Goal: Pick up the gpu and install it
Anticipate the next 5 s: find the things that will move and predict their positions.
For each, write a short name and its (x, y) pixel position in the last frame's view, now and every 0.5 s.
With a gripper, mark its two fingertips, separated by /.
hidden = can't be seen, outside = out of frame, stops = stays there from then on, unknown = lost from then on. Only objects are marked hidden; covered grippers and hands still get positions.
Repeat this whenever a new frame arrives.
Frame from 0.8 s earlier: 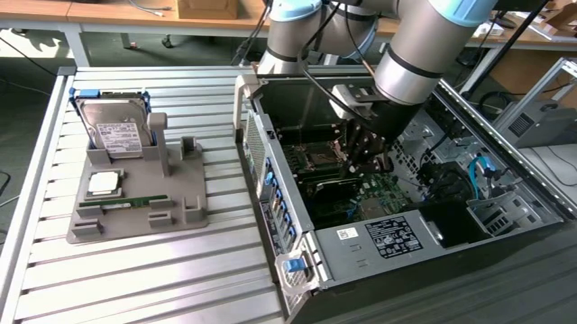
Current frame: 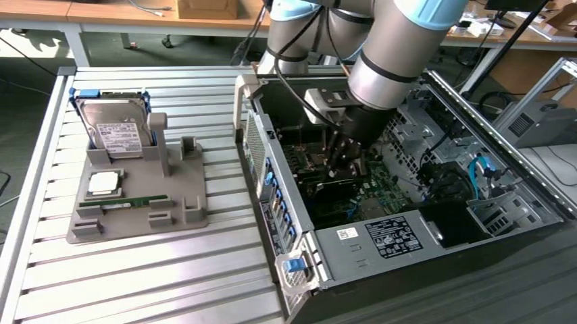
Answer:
gripper: (324, 181)/(324, 181) (312, 183)/(313, 183) (308, 182)/(308, 182) (306, 184)/(306, 184) (305, 186)/(305, 186) (305, 188)/(305, 188) (305, 189)/(305, 189) (308, 182)/(308, 182) (316, 176)/(316, 176) (330, 174)/(330, 174) (343, 173)/(343, 173)

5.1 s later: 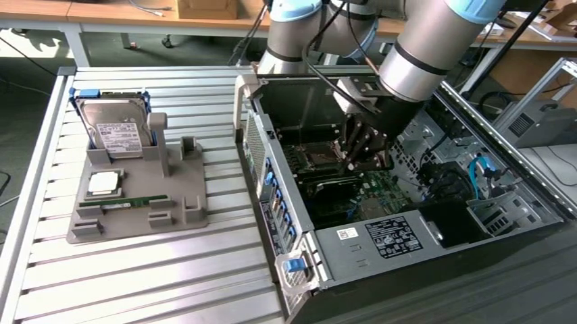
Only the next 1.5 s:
gripper: (345, 173)/(345, 173) (357, 172)/(357, 172) (368, 171)/(368, 171) (378, 170)/(378, 170)

